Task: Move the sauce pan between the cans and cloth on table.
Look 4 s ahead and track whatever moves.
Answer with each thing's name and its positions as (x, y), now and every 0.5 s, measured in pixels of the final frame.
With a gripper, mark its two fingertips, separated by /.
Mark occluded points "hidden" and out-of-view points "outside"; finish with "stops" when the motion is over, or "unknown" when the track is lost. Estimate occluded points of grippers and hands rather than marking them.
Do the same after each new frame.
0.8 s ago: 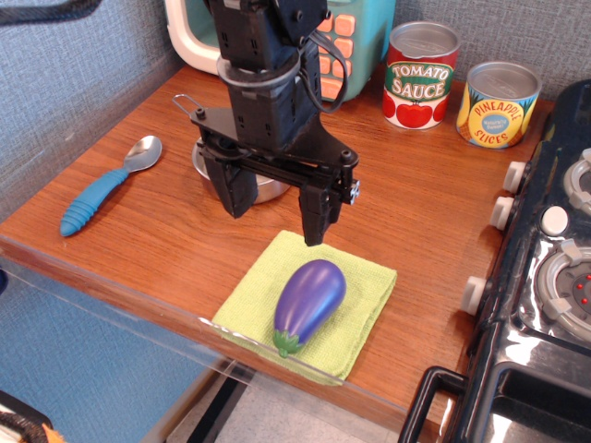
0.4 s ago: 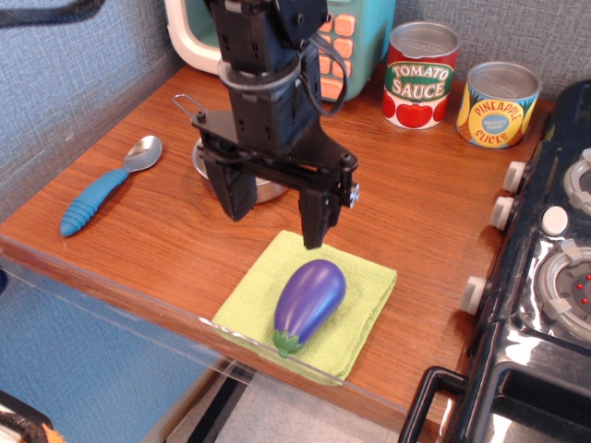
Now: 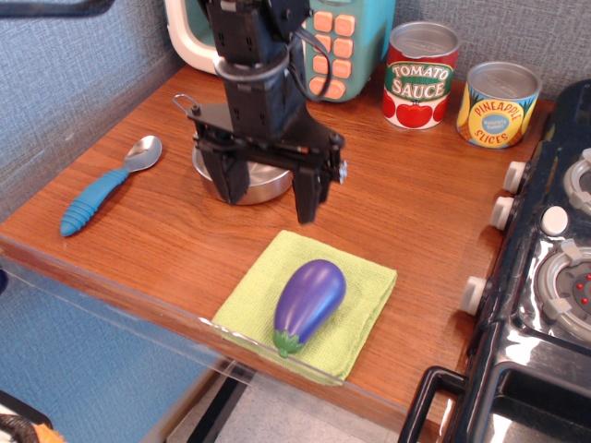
small steel saucepan: (246, 162) (246, 162) (244, 162) (233, 166) (259, 149) (305, 134) (389, 151) (386, 181) (387, 189)
black robot gripper: (232, 203)/(306, 222) (245, 175)/(309, 187) (261, 181)/(300, 190) (269, 189)/(287, 196) (300, 167)/(314, 174) (348, 148)/(361, 156) (432, 174)/(446, 182) (425, 212)/(441, 221) (402, 192)/(453, 210)

